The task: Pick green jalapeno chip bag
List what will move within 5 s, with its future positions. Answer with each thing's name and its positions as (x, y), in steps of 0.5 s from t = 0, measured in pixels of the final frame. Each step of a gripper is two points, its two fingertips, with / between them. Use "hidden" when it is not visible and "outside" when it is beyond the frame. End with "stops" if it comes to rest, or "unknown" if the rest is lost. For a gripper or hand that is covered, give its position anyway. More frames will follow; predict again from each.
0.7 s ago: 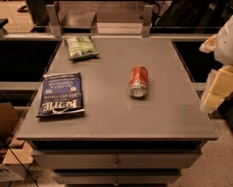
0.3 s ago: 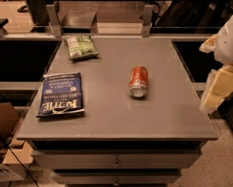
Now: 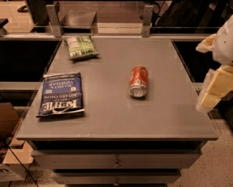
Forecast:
robot gripper: (201, 109)/(197, 49) (175, 104)/(174, 47) (145, 93)/(150, 40) (120, 79)/(127, 31) (108, 69)/(118, 25) (102, 62)/(115, 19) (94, 58)/(108, 21) (87, 57)/(100, 27) (83, 59)/(95, 34) (81, 59)/(92, 38) (84, 55)/(92, 42)

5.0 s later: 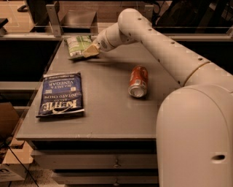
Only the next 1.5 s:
green jalapeno chip bag: (82, 48) (82, 47) (82, 44) (79, 27)
robot gripper: (84, 55)/(92, 42) (88, 50)/(92, 44) (89, 42)/(91, 38) (87, 21)/(89, 18)

